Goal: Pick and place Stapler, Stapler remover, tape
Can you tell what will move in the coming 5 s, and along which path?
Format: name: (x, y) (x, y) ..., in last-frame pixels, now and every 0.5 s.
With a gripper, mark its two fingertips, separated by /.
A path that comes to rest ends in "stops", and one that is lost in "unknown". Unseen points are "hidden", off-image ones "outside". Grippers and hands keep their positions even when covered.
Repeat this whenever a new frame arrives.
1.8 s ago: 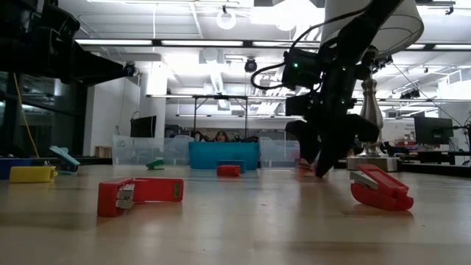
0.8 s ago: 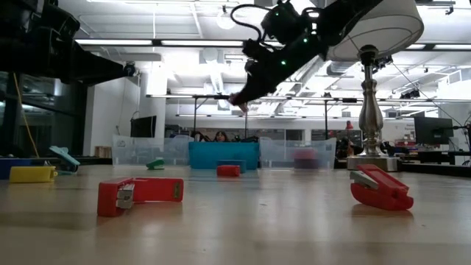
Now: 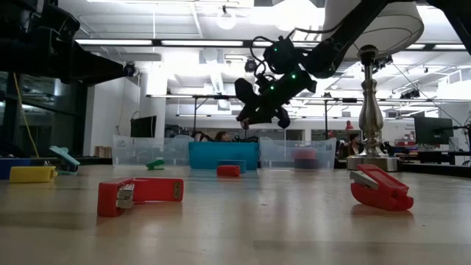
pink staple remover: (244, 122) (242, 120) (243, 123) (243, 133) (237, 148) (233, 158) stops
blue tape dispenser: (232, 166) (232, 166) (232, 166) (232, 166) (232, 166) (232, 166) (232, 166) (232, 166) (233, 166) (250, 150) (269, 132)
robot's right gripper: (238, 120)/(243, 123) (235, 117)/(240, 120) (237, 126)/(242, 129) (234, 134)/(241, 137) (236, 134)/(250, 140) (245, 124)/(260, 130) (234, 130)/(252, 135) (238, 160)/(259, 165) (238, 164)/(257, 169) (259, 169)/(263, 170) (278, 133)/(280, 133)

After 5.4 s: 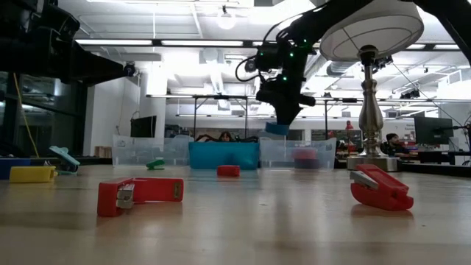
blue tape dispenser: (277, 129) (276, 134) (278, 139) (280, 144) (279, 153) (276, 163) stops
robot's right gripper: (281, 131)/(283, 130) (275, 132)/(276, 132) (279, 140)/(280, 140) (280, 147)/(280, 146) (281, 149)/(282, 148) (289, 140)/(294, 141) (309, 113)/(316, 115) (312, 85)/(320, 88) (379, 94)/(388, 94) (460, 120)/outside outside

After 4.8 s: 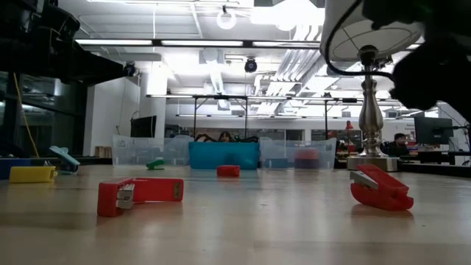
black staple remover: hidden hidden hidden hidden hidden hidden hidden hidden (277, 109) (237, 113) (210, 128)
robot's right gripper: outside outside outside outside outside outside outside (396, 152)/(409, 160) (273, 108)/(277, 113) (232, 112)/(236, 115) (207, 132)/(211, 135)

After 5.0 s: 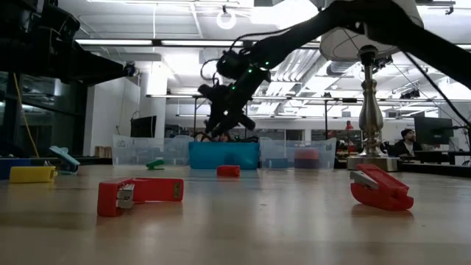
black staple remover: (210, 128) (216, 140) (214, 159) stops
red mini stapler: (381, 189) (381, 189) (381, 189) (381, 189) (381, 189) (381, 189) (381, 189) (385, 190) (394, 191) (400, 191) (403, 191)
robot's right gripper: (207, 132)/(211, 135) (212, 141)/(220, 144) (213, 134)/(225, 140) (223, 131)/(235, 136) (246, 118)/(256, 121) (242, 145)/(251, 146) (297, 161)/(306, 158) (342, 159)/(359, 155) (363, 164)/(389, 159) (381, 165)/(395, 160) (454, 131)/(437, 129)

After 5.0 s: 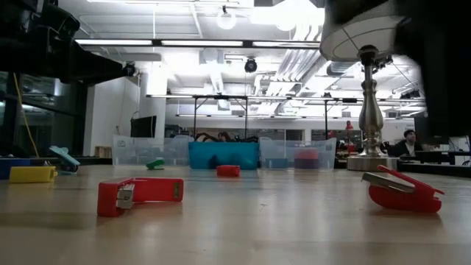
red mini stapler: (403, 191) (403, 191) (403, 191) (403, 191) (403, 191) (403, 191) (403, 189) (377, 166) (260, 76) hidden hidden
robot's left gripper: (127, 71)/(121, 67) (126, 70)/(118, 66) (126, 72)/(118, 68) (126, 72)/(118, 69) (126, 73)/(118, 69) (126, 73)/(118, 69) (126, 73)/(118, 69) (126, 61)/(117, 55) (125, 31)/(117, 21) (141, 15)/outside outside
robot's right gripper: (454, 131)/(437, 129) outside outside (430, 233)/(417, 216) (415, 232)/(403, 215) (406, 228)/(399, 217) (410, 224)/(399, 215) (388, 178)/(383, 177) (240, 70)/(242, 75) (194, 23)/(197, 28) outside

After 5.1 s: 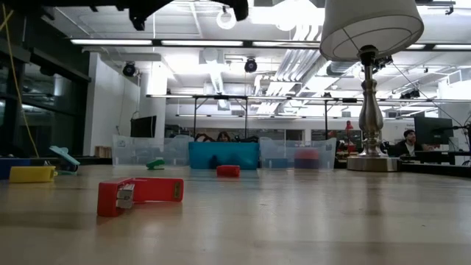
red mini stapler: hidden hidden hidden hidden hidden (159, 84) (149, 127) (146, 141) (145, 154) (145, 160) (145, 160)
robot's left gripper: outside outside outside outside outside (161, 86)/(165, 85) (153, 132)/(156, 132) (147, 143)/(152, 143) (159, 126)/(165, 124) (161, 80)/(165, 76) (153, 67)/(155, 62)
robot's right gripper: outside outside outside outside (202, 15)/(209, 27) (230, 58)/(240, 66) (233, 62)/(242, 68) (235, 65)/(244, 71) (236, 74)/(245, 80) (235, 106)/(243, 109) (232, 139)/(240, 137)

